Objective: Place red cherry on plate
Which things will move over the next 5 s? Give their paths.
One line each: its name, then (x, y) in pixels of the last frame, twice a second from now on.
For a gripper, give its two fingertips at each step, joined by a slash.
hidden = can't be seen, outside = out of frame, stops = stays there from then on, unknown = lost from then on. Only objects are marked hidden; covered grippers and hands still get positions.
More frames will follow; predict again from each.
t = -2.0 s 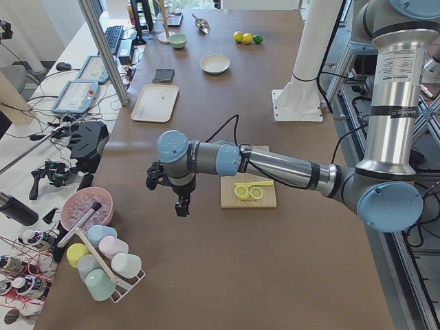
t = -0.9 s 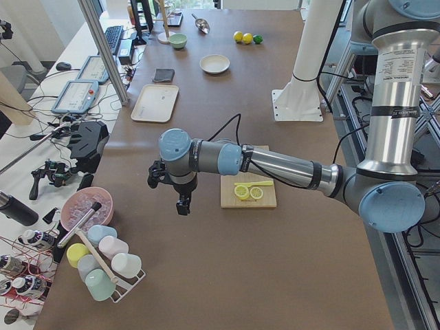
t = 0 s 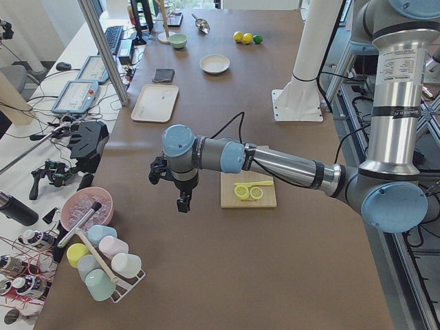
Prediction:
cream round plate: (214, 64) (214, 64) (214, 64) (214, 64) (214, 64) (214, 64) (214, 64) (214, 64) (214, 70) (214, 79) (218, 87)
robot's left gripper: (187, 209)/(194, 187) (185, 205)/(193, 183) (181, 203)/(190, 182) (182, 203)/(191, 181) (186, 203)/(195, 182) (188, 204)/(197, 183) (190, 205)/(199, 184) (191, 205)/(199, 184) (198, 191)/(203, 171) (217, 175)/(222, 157) (230, 166)/(234, 151)
robot's right gripper: (216, 7)/(214, 2) (216, 7)/(215, 2) (216, 8)/(214, 3) (216, 10)/(213, 5) (216, 25)/(212, 22) (214, 45)/(210, 40) (213, 54)/(210, 50) (212, 57)/(210, 55) (210, 58)/(210, 57) (210, 67)/(210, 67) (217, 81)/(217, 81)

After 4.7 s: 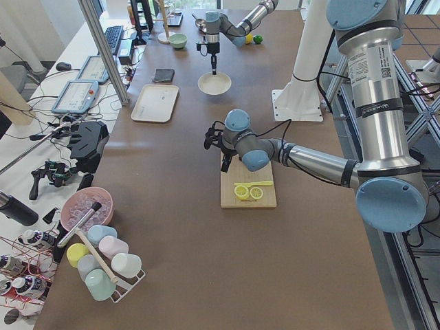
cream round plate: (214, 83) (220, 91) (226, 98) (227, 100) stops
dark red cherry pair: hidden hidden (246, 160) (246, 160) (246, 160) (245, 156) (239, 131) (234, 110) (233, 101) (231, 101) (230, 105)
robot's left gripper: (224, 170)/(229, 152) (234, 164)/(238, 149) (240, 159)/(243, 147) (241, 159)/(244, 149) (241, 158)/(243, 152) (241, 155)/(241, 155) (236, 136)/(236, 135) (230, 106)/(230, 106) (229, 97)/(229, 96) (228, 98)/(229, 93) (218, 107)/(221, 94)
robot's right gripper: (213, 74)/(213, 74) (220, 84)/(220, 84) (225, 89)/(225, 88) (227, 90)/(227, 89) (227, 90)/(227, 89) (225, 88)/(225, 85) (217, 75)/(217, 71) (210, 57)/(210, 54) (210, 51)/(209, 48) (210, 50)/(210, 47) (208, 42)/(207, 39)

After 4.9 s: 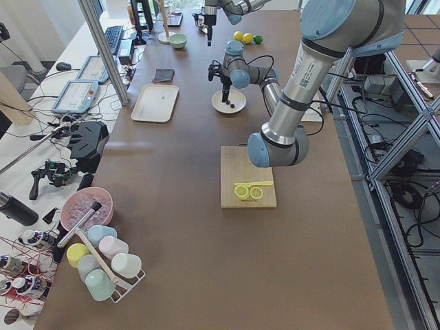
robot's left gripper: (223, 102)/(224, 90) (197, 130)/(204, 119) (182, 178)/(193, 163) (178, 209)/(188, 188) (188, 230)/(196, 207) (188, 245)/(198, 222) (187, 246)/(198, 223) (187, 244)/(197, 221) (188, 235)/(197, 211) stops
robot's right gripper: (208, 46)/(208, 42) (206, 28)/(205, 24) (208, 10)/(207, 5) (215, 1)/outside outside (218, 2)/outside (218, 6)/(216, 1) (217, 10)/(215, 5) (219, 11)/(216, 6) stops

